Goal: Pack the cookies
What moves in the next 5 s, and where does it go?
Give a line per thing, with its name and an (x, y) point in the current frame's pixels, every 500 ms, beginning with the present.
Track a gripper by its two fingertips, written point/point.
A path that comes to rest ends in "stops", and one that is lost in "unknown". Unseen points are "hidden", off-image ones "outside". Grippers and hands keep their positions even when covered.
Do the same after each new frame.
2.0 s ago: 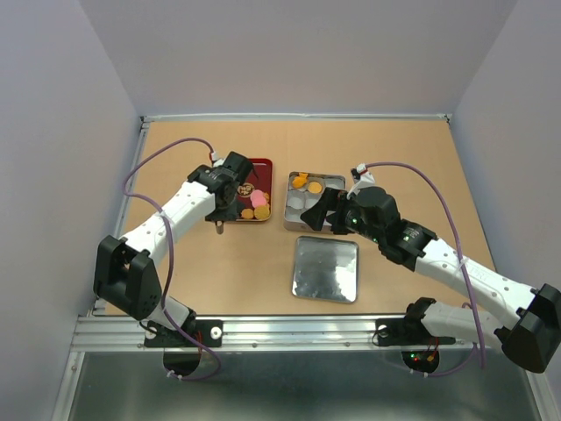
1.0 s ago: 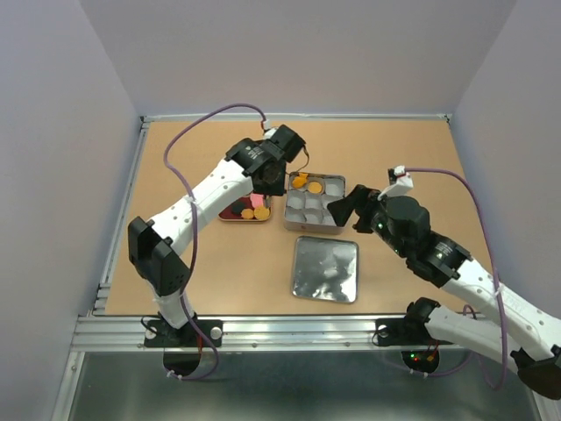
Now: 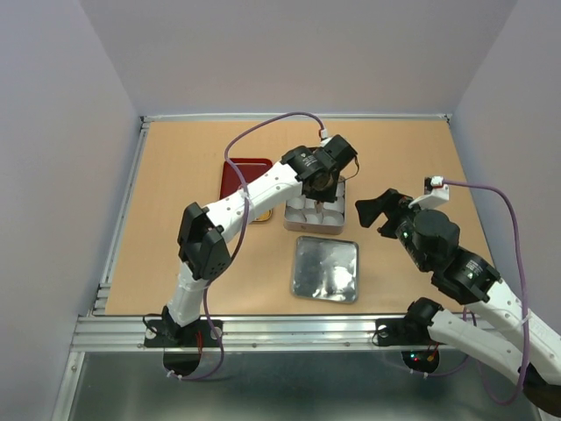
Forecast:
metal tongs: (325, 178) (327, 182) (325, 182) (297, 186) (249, 201) (251, 202) (250, 203) (252, 207) (256, 212) stops
round pink cookie: hidden hidden hidden hidden (260, 199) (260, 199) (260, 199) hidden hidden (270, 203) (272, 203)
robot's left gripper: (321, 198)/(328, 200) (320, 201)/(327, 202) (319, 200)/(329, 202) (275, 206)/(286, 207) (239, 220)/(249, 220) (244, 221)/(255, 221) (241, 223)/(253, 223) (244, 228)/(256, 229) (247, 232)/(258, 232) (252, 233)/(259, 233) (247, 233)/(256, 233)

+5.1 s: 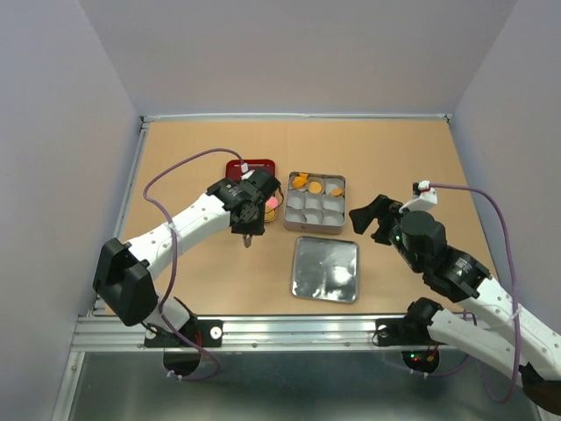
metal tongs: (255, 211) (252, 208) (254, 212) (255, 216) (257, 222) (258, 220) (260, 201) (273, 188) (282, 191) (285, 194) (284, 198)
round golden cookie: (268, 214) (268, 214) (268, 214) (268, 214) hidden hidden (269, 214) (296, 192) hidden hidden (297, 203)
robot's left gripper: (246, 232)/(255, 233) (248, 231)/(258, 231) (246, 234)/(258, 235) (244, 239)/(257, 241) (246, 241)/(261, 243) (249, 244)/(260, 245) (250, 225)/(260, 226) (266, 208)/(277, 210) (274, 212)/(284, 214) (275, 214)/(286, 216) (272, 220)/(285, 222)

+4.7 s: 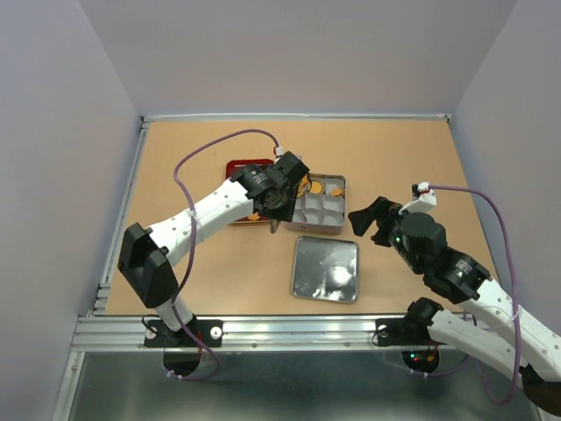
metal tongs: (286, 196) (283, 198) (277, 193) (259, 193) (256, 198) (260, 205) (263, 207) (263, 206) (272, 197) (293, 195) (302, 201)
round pink cookie: hidden hidden hidden (273, 203) (273, 203) (273, 203) hidden hidden (296, 182) hidden hidden
robot's left gripper: (274, 216)/(286, 218) (271, 219)/(286, 222) (268, 215)/(283, 218) (246, 212)/(261, 214) (245, 222)/(259, 223) (248, 227)/(262, 229) (251, 228)/(265, 231) (252, 229)/(264, 231) (260, 211)/(271, 212) (290, 222)/(300, 224) (293, 222)/(304, 225)

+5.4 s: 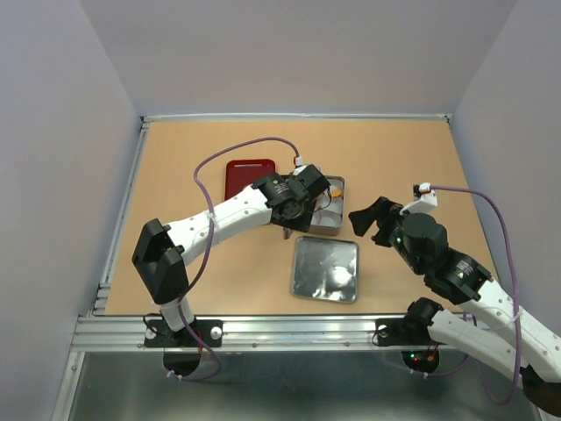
metal tongs: (302, 203) (300, 200) (261, 187) (212, 186) (203, 200) (200, 209) stops
tin lid with rabbit picture: (325, 269) (325, 269) (325, 269) (325, 269) (325, 269) (325, 269) (325, 269) (321, 268) (318, 265) (315, 252) (305, 210)
robot's left gripper: (288, 224)/(302, 228) (286, 221)/(301, 225) (261, 203)/(278, 205) (188, 203)/(204, 201) (190, 221)/(212, 218) (190, 208)/(213, 204) (198, 200)/(222, 195) (201, 206)/(223, 202) (199, 204)/(222, 199) (235, 189)/(255, 192) (259, 189)/(271, 201)
robot's right gripper: (351, 213)/(376, 220) (351, 213)/(377, 220) (351, 213)/(377, 220) (348, 218)/(374, 225) (351, 217)/(376, 224) (344, 234)/(371, 241) (346, 267)/(367, 273) (350, 272)/(352, 273) (348, 270)/(348, 270) (350, 243)/(350, 243) (342, 211)/(342, 211)

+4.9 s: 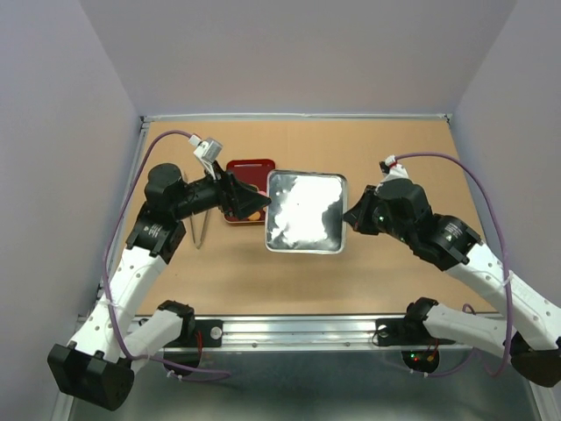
tin lid with rabbit picture: (306, 211) (303, 205) (294, 196) (281, 181) (275, 172) (274, 176) (267, 186) (269, 190) (272, 185) (304, 164) (342, 173)
robot's left gripper: (257, 189)/(270, 199) (257, 191)/(271, 199) (267, 198)/(272, 202) (263, 184)/(265, 185) (251, 169)/(254, 171) (260, 180)/(263, 182) (262, 195)/(263, 196) (275, 201)/(276, 203) (272, 197)/(275, 202) (251, 188)/(266, 205) (211, 138)/(250, 147)
robot's right gripper: (344, 214)/(344, 214) (342, 208)/(342, 208) (327, 198)/(327, 198) (310, 190)/(337, 193) (311, 159)/(329, 170) (275, 147)/(290, 166) (277, 175)/(293, 191) (286, 193)/(295, 200) (292, 186)/(293, 188) (323, 162)/(325, 163) (352, 173)/(354, 175)

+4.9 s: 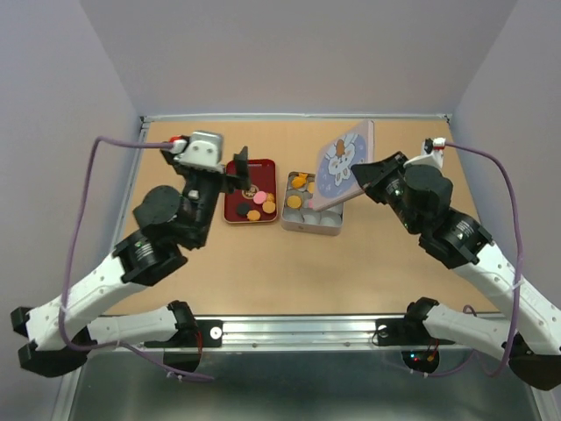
tin lid with rabbit picture: (343, 166) (340, 203) (347, 192) (335, 200) (327, 209) (323, 206) (321, 201) (325, 203) (329, 202) (324, 201) (323, 201)
robot's left gripper: (211, 139)/(252, 148) (254, 166)/(280, 178) (259, 174)/(284, 181) (265, 178)/(285, 180) (274, 192)/(292, 192) (278, 196)/(296, 195) (280, 194)/(297, 194) (280, 194)/(297, 194) (280, 194)/(297, 193) (279, 193)/(296, 193) (276, 203)/(293, 201)
robot's right gripper: (354, 165)/(356, 167) (352, 205)/(353, 207) (359, 197)/(359, 198) (352, 202)/(352, 204) (346, 212)/(346, 214) (344, 212)/(344, 214) (341, 199)/(342, 210) (340, 214)/(342, 229) (339, 220)/(340, 225) (337, 217)/(338, 221) (335, 214)/(337, 222)

